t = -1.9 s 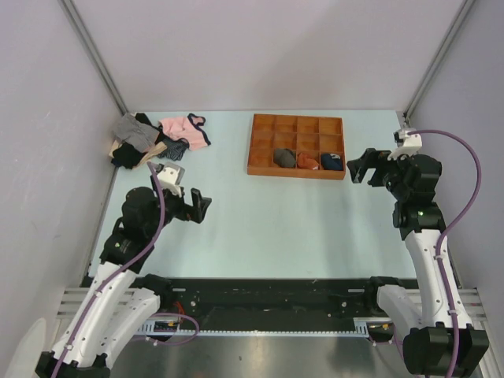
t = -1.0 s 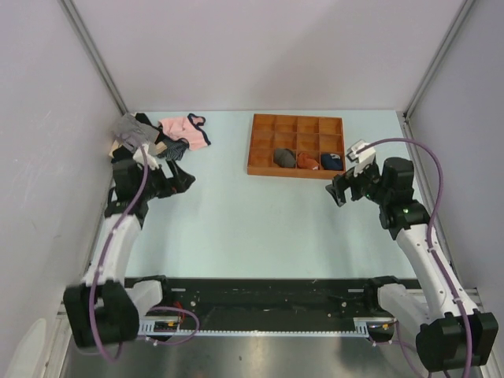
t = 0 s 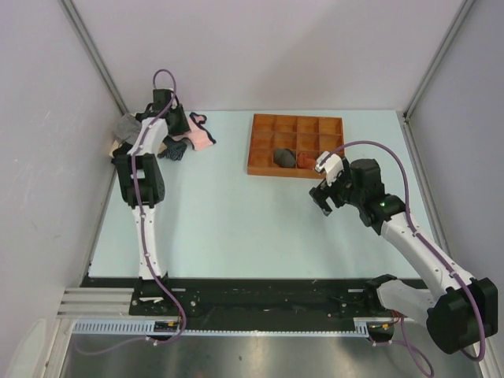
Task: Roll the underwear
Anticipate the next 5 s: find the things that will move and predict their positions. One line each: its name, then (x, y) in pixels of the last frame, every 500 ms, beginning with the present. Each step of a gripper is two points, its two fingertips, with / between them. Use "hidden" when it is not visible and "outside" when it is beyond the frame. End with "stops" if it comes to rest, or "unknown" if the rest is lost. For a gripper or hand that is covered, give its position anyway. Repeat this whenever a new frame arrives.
pink underwear with navy trim: (191, 132) (190, 135) (229, 185) (269, 231) (275, 233) (275, 233) (276, 232) (291, 198) (286, 217) (278, 244) (277, 246)
robot's left gripper: (183, 133)/(189, 131) (187, 127)/(187, 127) (213, 146)/(213, 146) (276, 201)/(279, 201) (256, 170)/(277, 180) (235, 222)/(251, 225) (256, 214)/(264, 215) (268, 191)/(268, 191) (245, 179)/(255, 183) (233, 215)/(246, 219) (278, 230)/(294, 242)
robot's right gripper: (314, 199)/(333, 179) (315, 200)/(333, 179) (314, 200)/(332, 179) (311, 211)/(324, 186) (306, 231)/(309, 206) (296, 221)/(302, 203) (295, 219)/(299, 212) (305, 177)/(305, 177) (287, 205)/(287, 205) (293, 230)/(291, 216) (311, 219)/(310, 206)

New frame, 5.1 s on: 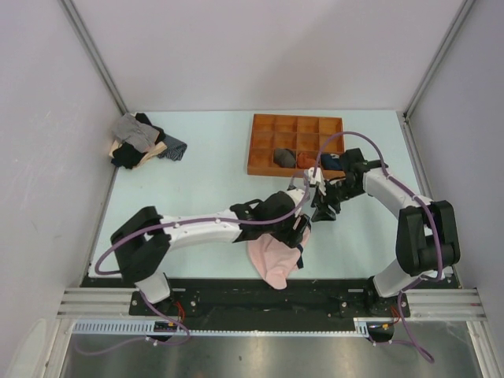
pink underwear with navy trim: (277, 246) (277, 246) (277, 247) (277, 245) (281, 221) (290, 203) (298, 237) (286, 238) (283, 238) (285, 236) (295, 227)
robot's left gripper: (284, 227)/(300, 238) (277, 230)/(285, 235) (274, 240)/(274, 240) (277, 230)/(277, 230) (278, 211)/(278, 211) (290, 194)/(290, 194) (276, 227)/(276, 227) (228, 205)/(241, 205) (246, 230)/(258, 233) (268, 222)/(278, 223) (276, 210)/(276, 210)
robot's right gripper: (311, 220)/(311, 207) (306, 222)/(305, 209) (297, 227)/(296, 216) (289, 216)/(289, 216) (296, 191)/(296, 191) (315, 175)/(315, 175) (303, 211)/(303, 211) (268, 193)/(271, 186) (287, 215)/(286, 205) (294, 221)/(294, 215) (312, 209)/(312, 209)

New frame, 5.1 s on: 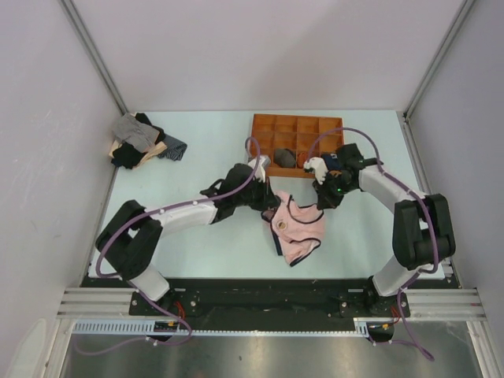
pink underwear with navy trim: (297, 225) (305, 222) (306, 222) (306, 222) (306, 222) (302, 218) (291, 202) (292, 224) (283, 227) stops
robot's left gripper: (279, 203)/(279, 203) (300, 189)/(301, 190) (277, 201)/(287, 207) (266, 244)/(278, 248) (278, 238)/(288, 241) (275, 238)/(275, 238) (255, 218)/(255, 218) (251, 234)/(251, 234) (240, 238)/(244, 241) (231, 222)/(244, 229) (221, 215)/(241, 222)
robot's right gripper: (317, 208)/(317, 208) (333, 212)/(336, 208) (317, 203)/(320, 194) (304, 196)/(310, 189) (304, 198)/(310, 192) (308, 191)/(308, 191) (319, 175)/(319, 175) (320, 193)/(320, 193) (311, 199)/(314, 194) (313, 226)/(313, 216) (301, 249)/(294, 238)

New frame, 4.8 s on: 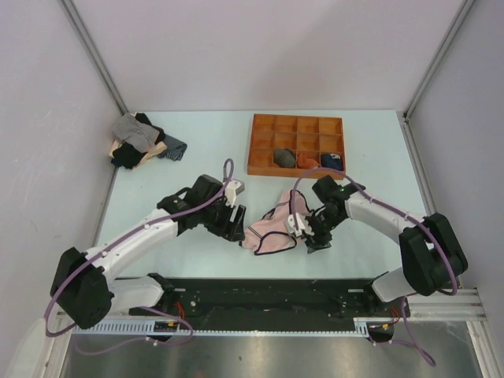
pink underwear with navy trim: (281, 224) (281, 224) (281, 224) (281, 224) (281, 224) (303, 233) (312, 237) (297, 228) (269, 199) (288, 234) (293, 244)
robot's left gripper: (228, 229)/(244, 237) (219, 218)/(239, 224) (229, 225)/(247, 229) (225, 230)/(243, 234) (226, 238)/(244, 238) (239, 251)/(255, 253) (273, 256)/(286, 260) (265, 236)/(265, 236) (255, 211)/(255, 211) (258, 272)/(269, 278) (255, 208)/(270, 212)
robot's right gripper: (308, 252)/(302, 240) (301, 246)/(299, 242) (320, 244)/(318, 241) (302, 250)/(297, 242) (297, 242)/(297, 242) (335, 249)/(335, 249) (336, 250)/(336, 250) (324, 216)/(324, 216) (303, 184)/(303, 184) (334, 249)/(332, 242) (311, 215)/(314, 209)

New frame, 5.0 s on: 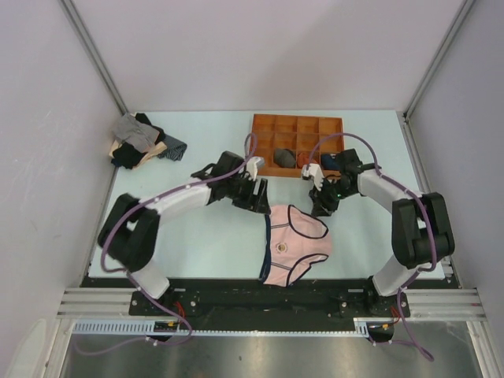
pink underwear with navy trim: (293, 244) (293, 244) (291, 228) (288, 218) (286, 221) (284, 223) (282, 224) (281, 224) (280, 224) (280, 224) (283, 235)
robot's left gripper: (255, 208)/(270, 212) (263, 208)/(272, 211) (265, 200)/(265, 200) (263, 178)/(263, 178) (263, 189)/(263, 189) (261, 208)/(261, 208) (259, 228)/(259, 228) (247, 227)/(263, 244) (219, 206)/(242, 215) (222, 208)/(243, 214) (239, 212)/(256, 217)
robot's right gripper: (311, 215)/(313, 209) (303, 217)/(305, 211) (296, 196)/(296, 196) (294, 180)/(294, 180) (297, 184)/(297, 184) (296, 215)/(296, 215) (297, 226)/(297, 226) (303, 237)/(302, 232) (276, 252)/(272, 240) (273, 248)/(271, 238) (278, 250)/(278, 250)

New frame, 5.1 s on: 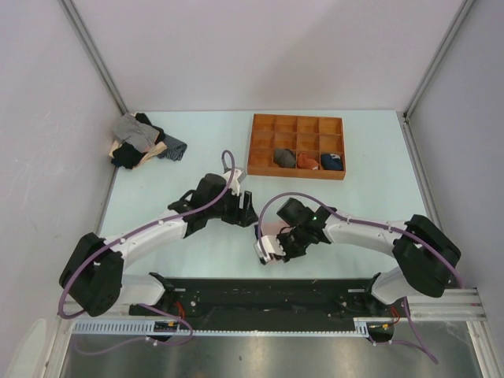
pink underwear with navy trim: (283, 238) (285, 248) (288, 243) (291, 239) stops
robot's left gripper: (242, 213)/(257, 218) (271, 241)/(272, 241) (271, 260)/(271, 260) (259, 241)/(268, 243) (253, 246)/(258, 247) (268, 248)/(272, 250) (265, 249)/(266, 249) (267, 250)/(267, 250) (265, 250)/(266, 250) (265, 249)/(273, 250) (283, 219)/(298, 230)
robot's right gripper: (281, 258)/(281, 258) (289, 269)/(289, 269) (287, 258)/(287, 258) (280, 242)/(280, 242) (277, 241)/(277, 241) (277, 239)/(277, 236) (281, 218)/(282, 212) (290, 242)/(290, 241) (294, 238)/(294, 236) (302, 221)/(303, 215) (319, 211)/(320, 205)

